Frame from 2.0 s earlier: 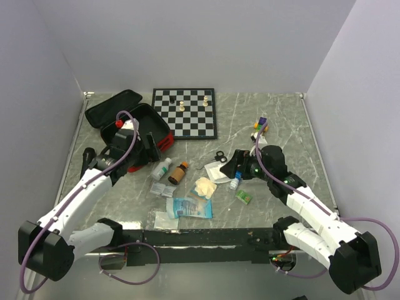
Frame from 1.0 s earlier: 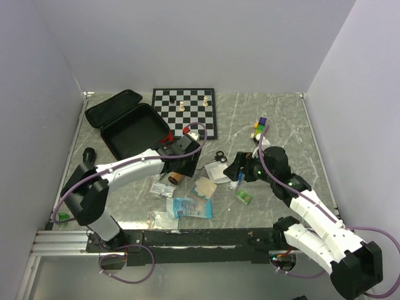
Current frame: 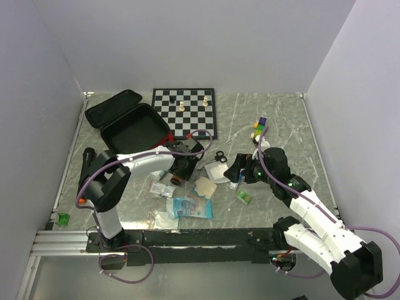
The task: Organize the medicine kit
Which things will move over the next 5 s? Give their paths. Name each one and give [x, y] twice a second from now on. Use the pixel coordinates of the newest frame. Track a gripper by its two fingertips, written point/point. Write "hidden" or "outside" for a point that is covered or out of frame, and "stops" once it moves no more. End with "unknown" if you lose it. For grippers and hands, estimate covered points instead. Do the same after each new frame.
brown medicine bottle: [179, 174] [179, 167] [150, 138] [125, 133] [121, 139] [117, 141] [115, 143] stops
robot's left gripper: [174, 173]/[185, 178] [177, 173]/[183, 176] [143, 134]/[151, 132] [121, 141]/[126, 136] [120, 141]/[125, 136] [115, 146]/[124, 137] [116, 132]/[129, 119] [163, 156]/[184, 157] [156, 163]/[176, 166] [153, 168]/[170, 172] [158, 170]/[168, 172]

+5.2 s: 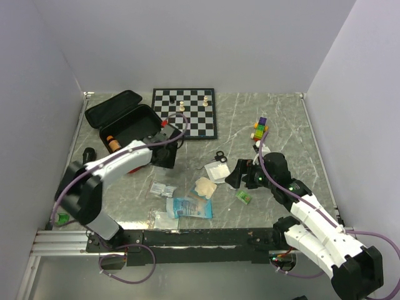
white bottle with green label: [162, 167] [139, 144] [128, 139] [125, 139] hidden hidden [124, 141] stops
blue and white wrapped roll: [236, 180] hidden hidden hidden hidden hidden [236, 180] [235, 180] [234, 173] [224, 169] [210, 166]
robot's left gripper: [158, 164]/[168, 166] [126, 137]/[134, 132] [124, 142]/[130, 135] [122, 144]/[128, 136] [117, 142]/[129, 126] [165, 157]/[182, 151] [169, 177]/[187, 174] [164, 175]/[182, 171] [168, 173]/[186, 170] [195, 161]/[208, 161] [198, 165]/[208, 167]
robot's right gripper: [226, 179]/[241, 178] [225, 180]/[240, 179] [225, 181]/[241, 180] [225, 181]/[241, 180] [225, 181]/[240, 180] [226, 181]/[241, 180] [236, 183]/[252, 188] [234, 182]/[246, 186] [234, 178]/[239, 179] [217, 176]/[220, 176] [210, 172]/[212, 171]

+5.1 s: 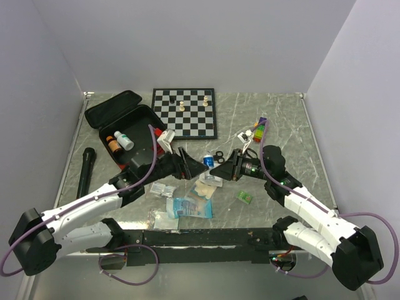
blue and white wrapped roll: [209, 166] [206, 168] [204, 170] [183, 158] [140, 136] [132, 137] [132, 135] [132, 137] hidden hidden [132, 137]
robot's left gripper: [198, 165]/[208, 167] [200, 163]/[208, 165] [202, 164]/[207, 165] [199, 163]/[201, 164] [129, 131]/[133, 128] [128, 131]/[131, 128] [125, 134]/[132, 129] [122, 134]/[135, 124] [149, 152]/[166, 144] [144, 165]/[161, 157] [141, 167]/[157, 158]
robot's right gripper: [210, 171]/[212, 171] [207, 174]/[209, 173] [206, 175]/[207, 174] [205, 176]/[212, 172] [210, 177]/[223, 175] [212, 178]/[225, 176] [213, 179]/[225, 176] [214, 179]/[227, 177] [217, 177]/[231, 177] [213, 172]/[222, 172] [214, 176]/[221, 176]

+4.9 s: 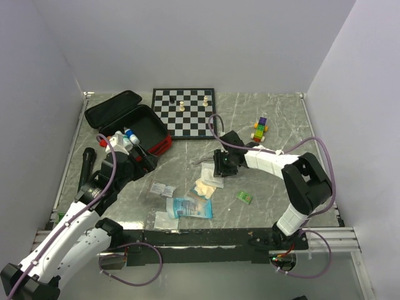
white gauze packet: [212, 175] [212, 168] [213, 159] [212, 165] [212, 166] [212, 166] [214, 166] [195, 149] [160, 128] [139, 126] [142, 137]
robot's left gripper: [141, 167]/[157, 158] [140, 167]/[156, 158] [132, 166]/[148, 157] [117, 164]/[133, 153] [120, 168]/[136, 157] [123, 169]/[138, 158] [124, 168]/[139, 157] [121, 168]/[137, 157] [108, 166]/[123, 154] [105, 169]/[120, 156] [106, 169]/[121, 156]
robot's right gripper: [214, 176]/[222, 176] [220, 175]/[221, 175] [211, 151]/[211, 151] [184, 127]/[191, 125] [210, 166]/[217, 164] [211, 169]/[217, 168] [214, 168]/[214, 168] [207, 152]/[207, 152] [156, 124]/[156, 124] [147, 126]/[147, 126] [151, 137]/[151, 137]

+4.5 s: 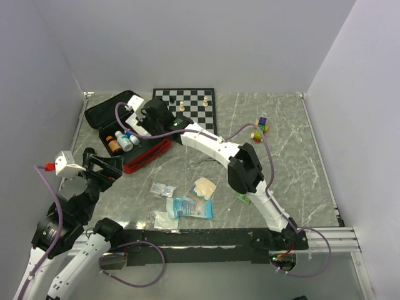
brown medicine bottle: [114, 145] [114, 145] [117, 146] [122, 147] [126, 149] [127, 149] [127, 149] [127, 149] [128, 149] stops
white bottle with green label: [124, 141] [124, 141] [128, 143] [133, 146] [137, 149] [138, 149] [138, 149] stops
blue and white wrapped roll: [132, 137] [132, 137] [136, 139] [142, 143] [147, 149] [148, 150] stops
white gauze packet: [139, 126] [142, 139] [147, 145] [153, 152] [163, 155] [165, 151] [164, 148] [164, 148] [164, 145] [167, 141] [168, 143]
red and black kit case: [129, 131] [129, 131] [134, 134] [141, 137] [148, 140] [149, 140] stops
robot's left gripper: [105, 169]/[121, 156] [106, 169]/[121, 156] [108, 169]/[123, 156] [110, 169]/[125, 156] [113, 168]/[128, 156] [113, 169]/[129, 157] [114, 169]/[129, 157] [116, 168]/[132, 156] stops
robot's right gripper: [147, 126]/[147, 126] [152, 139]/[152, 139] [157, 145]/[157, 145] [159, 156]/[159, 156] [168, 161]/[168, 161] [167, 143]/[167, 143] [166, 150]/[170, 148] [167, 159]/[168, 159] [166, 153]/[167, 152] [163, 146]/[171, 143] [180, 149]/[193, 144]

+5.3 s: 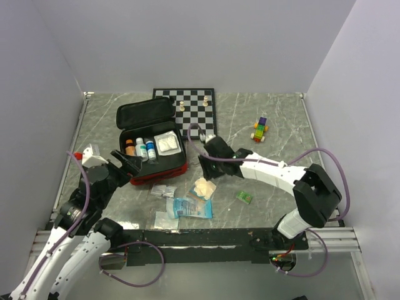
blue plastic pouch: [189, 208] [189, 208] [189, 208] [189, 208] [190, 209] [195, 211] [197, 214] [197, 214] [191, 204] [171, 174] [154, 154]
clear bag of wipes: [162, 191] [162, 191] [162, 191] [162, 191] [164, 190] [175, 189] [189, 186] [189, 186] [189, 186] hidden [189, 186]
robot's left gripper: [126, 168]/[141, 157] [132, 168]/[147, 157] [142, 177]/[159, 167] [132, 175]/[146, 163] [128, 177]/[141, 164] [128, 176]/[142, 164] [132, 174]/[145, 162] [133, 174]/[146, 161] [132, 174]/[145, 162] [122, 171]/[135, 158] [112, 173]/[125, 159]
robot's right gripper: [204, 176]/[212, 172] [205, 185]/[214, 181] [187, 190]/[197, 183] [166, 192]/[176, 184] [170, 194]/[175, 190] [189, 188]/[189, 188] [192, 209]/[204, 195] [194, 221]/[200, 212] [197, 216]/[197, 216] [187, 176]/[187, 176] [160, 151]/[160, 151]

